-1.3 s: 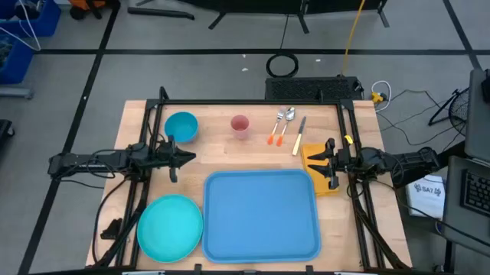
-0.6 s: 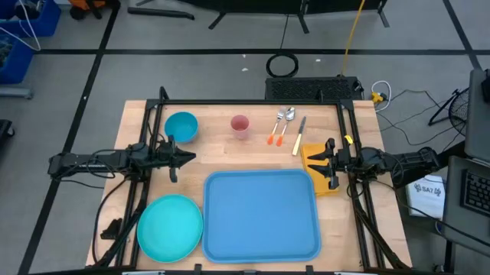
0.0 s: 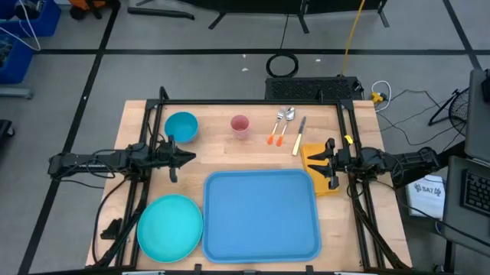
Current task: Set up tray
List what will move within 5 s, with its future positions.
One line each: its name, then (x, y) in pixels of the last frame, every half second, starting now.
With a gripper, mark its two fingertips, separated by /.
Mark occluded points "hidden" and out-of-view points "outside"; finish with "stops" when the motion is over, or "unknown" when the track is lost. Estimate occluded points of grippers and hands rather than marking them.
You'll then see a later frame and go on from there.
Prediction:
pink cup: (240, 127) (240, 127) (240, 127) (240, 127) (240, 127) (240, 127) (240, 127) (240, 127) (240, 127) (239, 127) (231, 144)
robot's left gripper: (196, 155)/(196, 156) (196, 155)/(196, 156) (196, 155)/(196, 156) (196, 155)/(196, 156) (195, 154)/(195, 155) (194, 151)/(194, 152) (200, 129)/(201, 130) (223, 116)/(225, 117) (227, 120)/(233, 122) (229, 121)/(232, 122) (233, 127)/(233, 127)
robot's right gripper: (309, 164)/(309, 158) (309, 164)/(309, 158) (309, 164)/(309, 158) (309, 164)/(309, 158) (310, 164)/(309, 157) (310, 163)/(310, 156) (314, 158)/(314, 151) (313, 153)/(314, 147) stops

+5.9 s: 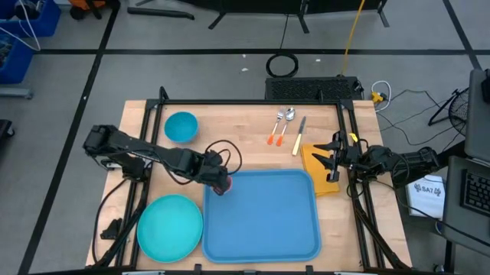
pink cup: (221, 184) (220, 186) (220, 186) (220, 186) (220, 186) (220, 186) (225, 186) (234, 186) stops
teal plate: (170, 228) (170, 228) (170, 228) (170, 228) (170, 228) (170, 228) (176, 230) (187, 238) (205, 240) (238, 233) (250, 235)
blue tray: (261, 215) (261, 215) (261, 215) (261, 215) (261, 215) (261, 215) (267, 215) (275, 214) stops
robot's left gripper: (215, 175)/(215, 175) (214, 178)/(215, 179) (210, 178)/(216, 184) (188, 186)/(191, 195) (180, 186)/(183, 194) (176, 193)/(179, 202) (177, 198)/(178, 202) (177, 205)/(177, 205) (193, 210)/(193, 210) (222, 199)/(222, 199) (246, 201)/(246, 202)

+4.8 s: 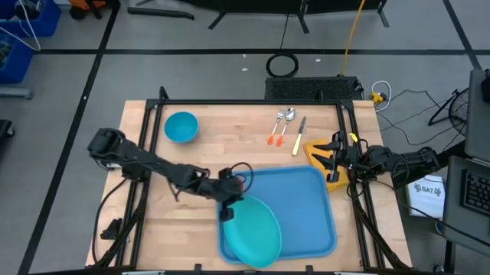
teal plate: (252, 231) (247, 236) (242, 235) (240, 234) (244, 230) stops
blue tray: (275, 214) (272, 216) (268, 220) stops
robot's left gripper: (244, 198)/(244, 198) (240, 203)/(240, 203) (231, 202)/(231, 202) (228, 201)/(228, 202) (231, 197)/(232, 202) (240, 200)/(240, 206) (196, 153)/(199, 157) (181, 134)/(185, 138) (184, 138)/(187, 141) (184, 144)/(185, 145) (193, 149)/(193, 149)

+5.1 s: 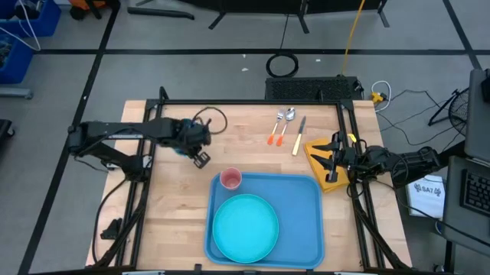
blue bowl: (186, 137) (216, 166) (230, 214) (232, 218) (235, 222) (238, 224) stops
robot's left gripper: (196, 149)/(196, 149) (221, 185)/(221, 185) (234, 234)/(234, 234) (237, 236)/(237, 236) (239, 240)/(239, 241) (239, 242)/(239, 245) (248, 236)/(249, 245) (226, 179)/(232, 187) (202, 148)/(208, 154) (207, 145)/(207, 152) (201, 145)/(201, 151)

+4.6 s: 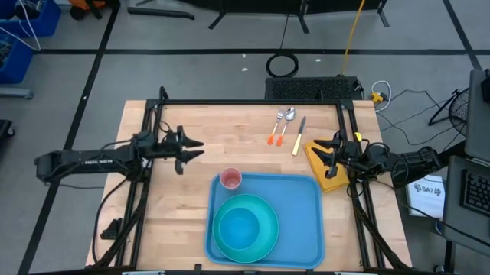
yellow cloth napkin: (326, 165) (326, 165) (326, 165) (326, 165) (326, 165) (326, 165) (326, 165) (326, 165) (322, 174) (322, 176) (316, 164)
robot's left gripper: (204, 143)/(204, 150) (201, 146)/(201, 152) (195, 146)/(195, 152) stops
robot's right gripper: (313, 147)/(315, 141) (314, 143)/(317, 137) (313, 143)/(316, 138) (320, 138)/(324, 135) (322, 138)/(326, 136) (323, 137)/(327, 137) (323, 142)/(330, 141) (322, 148)/(330, 148) (311, 152)/(316, 152) (314, 153)/(315, 153) (308, 141)/(308, 141)

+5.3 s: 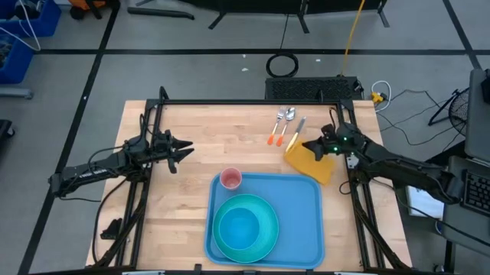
yellow cloth napkin: (309, 161) (298, 164) (309, 195) (305, 218) (301, 234) (294, 216) (311, 258) (311, 250) (309, 232) (306, 221) (304, 219)
robot's right gripper: (304, 141)/(304, 141) (306, 154)/(306, 154) (315, 180)/(315, 180) (311, 204)/(311, 204) (302, 216)/(302, 216) (299, 202)/(299, 202) (323, 251)/(323, 251) (301, 244)/(301, 244) (294, 208)/(294, 208) (291, 189)/(291, 189) (290, 193)/(291, 192)

